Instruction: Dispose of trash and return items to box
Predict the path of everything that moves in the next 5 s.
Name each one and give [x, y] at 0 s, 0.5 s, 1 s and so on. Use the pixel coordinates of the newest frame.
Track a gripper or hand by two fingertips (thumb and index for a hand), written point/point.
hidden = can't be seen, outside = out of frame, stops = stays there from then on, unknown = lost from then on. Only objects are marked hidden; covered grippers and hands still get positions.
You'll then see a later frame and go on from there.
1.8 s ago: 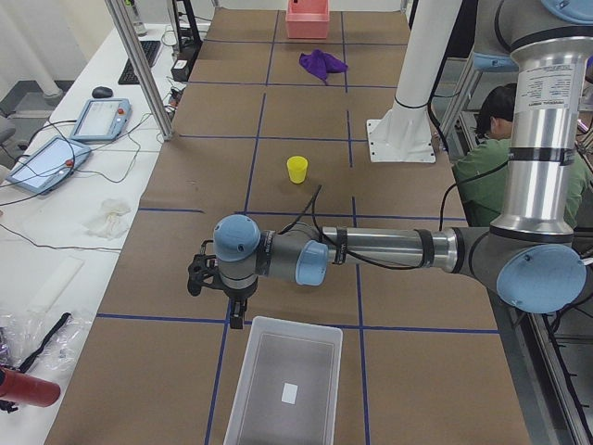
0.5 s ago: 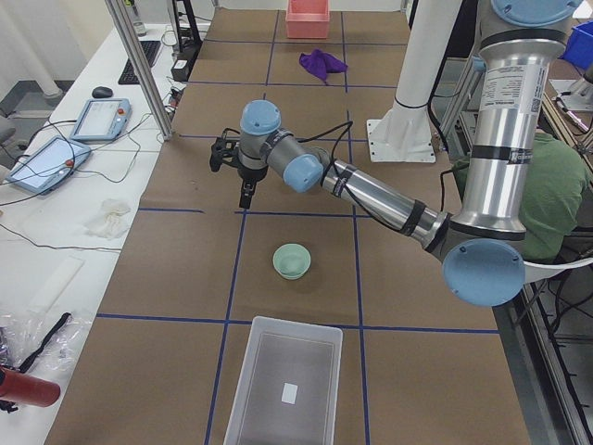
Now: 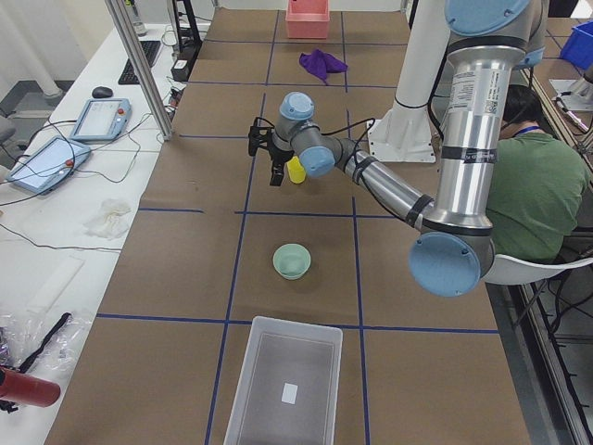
yellow cup: [297, 169] [297, 169] [297, 169] [298, 169] [299, 168] [286, 158] [265, 149] [242, 156] [220, 175] [204, 206] [190, 240]
robot's left gripper: [272, 186]/[273, 163] [291, 177]/[291, 157] [297, 179]/[295, 162] [301, 181]/[300, 165] [301, 176]/[301, 172] [289, 164]/[289, 164] [266, 153]/[266, 152] [237, 158]/[237, 157] [210, 177]/[211, 176] [191, 197]/[192, 196] [180, 244]/[181, 244]
robot's right gripper: [296, 3]/outside [295, 3]/outside [294, 2]/outside [293, 2]/outside [294, 2]/outside [293, 2]/outside [295, 16]/[298, 10] [308, 35]/[311, 28] [315, 52]/[317, 43] [317, 61]/[319, 52] [318, 59]/[318, 56]

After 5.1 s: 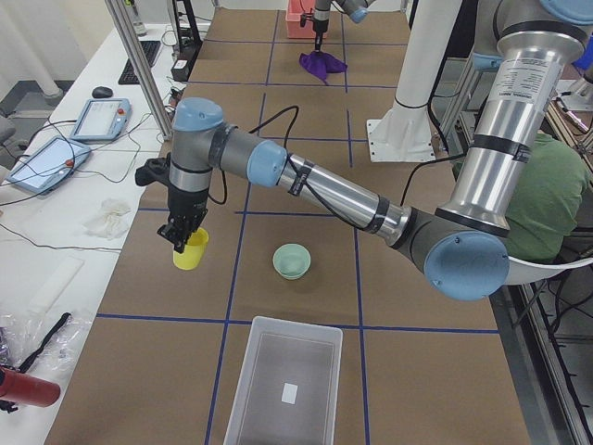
yellow cup: [190, 248] [207, 297] hidden hidden hidden [297, 353] stops
purple cloth: [322, 65] [318, 51] [314, 35] [310, 19] [307, 3] hidden hidden hidden hidden hidden [305, 2]
robot's left gripper: [180, 254]/[181, 253] [189, 305]/[190, 304] [236, 339]/[236, 338] [276, 358]/[276, 356] [291, 360]/[291, 359] [296, 362]/[296, 361] [291, 368]/[294, 348] [265, 347]/[274, 313] [246, 291]/[258, 260] [248, 269]/[258, 240] [263, 275]/[271, 247]
robot's right gripper: [318, 57]/[318, 56] [318, 42]/[318, 42] [314, 16]/[314, 16] outside outside outside outside outside outside outside outside

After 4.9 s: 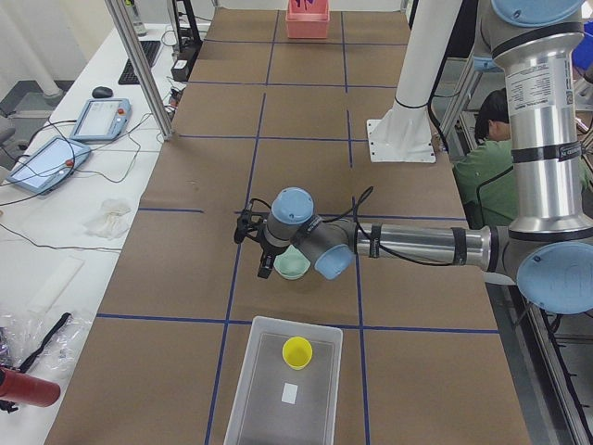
pale green bowl: [292, 261] [292, 261] [292, 261] [292, 261] [293, 259] [294, 255] [295, 248] [296, 242] hidden hidden hidden
purple cloth: [305, 1] [304, 12] stops
robot's left gripper: [261, 272]/[270, 245] [271, 285]/[278, 257] [282, 287]/[287, 261] [288, 293]/[292, 269] [289, 282]/[291, 276] [297, 268]/[297, 267] [299, 255]/[299, 254] [289, 267]/[289, 266] [269, 302]/[269, 301] [261, 349]/[262, 348] [275, 385]/[275, 384]
robot's right gripper: outside outside outside outside outside outside outside [309, 6]/outside [306, 9]/[307, 2] [293, 12]/[294, 6] [290, 13]/[291, 7]

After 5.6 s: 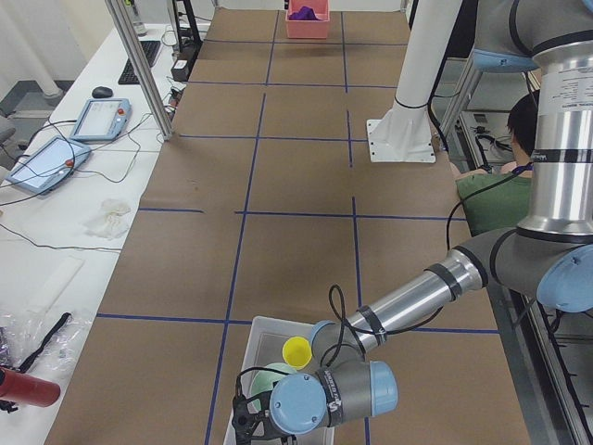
pale green bowl: [276, 388] [282, 403] [287, 418] [290, 426] stops
person's left hand: outside outside [486, 121]/[482, 121] [487, 124]/[482, 122] [488, 129]/[483, 126] [487, 131]/[483, 128] stops
robot's left gripper: [281, 421]/[281, 419] outside outside/[269, 421] [235, 408]/[233, 363] [216, 332]/[222, 291] [224, 288]/[233, 255] [241, 306]/[252, 274] [253, 338]/[264, 304] [253, 342]/[264, 307] [252, 341]/[263, 306] [250, 336]/[261, 302]

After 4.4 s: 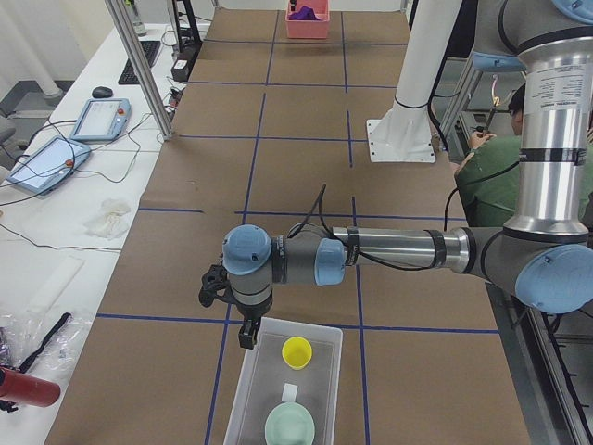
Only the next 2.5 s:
robot's left gripper: [252, 341]/[263, 306] [250, 337]/[262, 302] [249, 334]/[260, 300] [242, 330]/[253, 296] [237, 328]/[247, 294] [237, 328]/[247, 294]

